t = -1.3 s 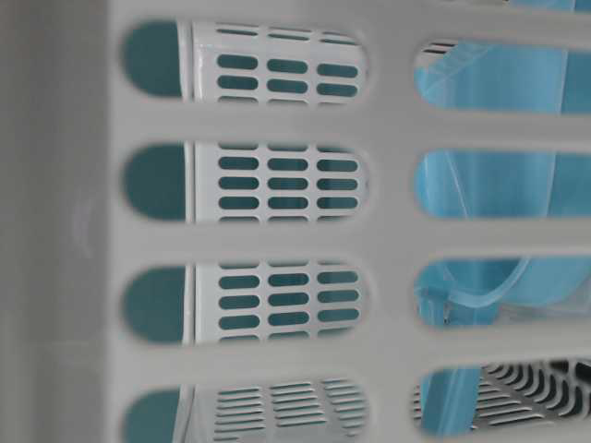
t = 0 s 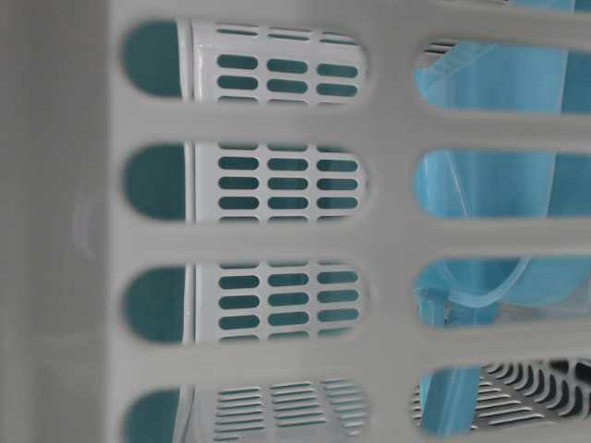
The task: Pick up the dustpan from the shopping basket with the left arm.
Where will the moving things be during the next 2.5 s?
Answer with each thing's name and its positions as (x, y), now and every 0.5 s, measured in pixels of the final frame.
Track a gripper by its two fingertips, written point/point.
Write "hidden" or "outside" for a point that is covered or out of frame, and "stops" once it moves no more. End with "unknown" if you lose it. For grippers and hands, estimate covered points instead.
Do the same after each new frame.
blue plastic dustpan: (513, 180) (513, 180) (513, 180) (510, 183) (394, 187) hidden
black robot gripper: outside (356, 323)/(344, 377) (427, 333)/(461, 377) (479, 336)/(533, 372) (379, 330)/(395, 366) outside

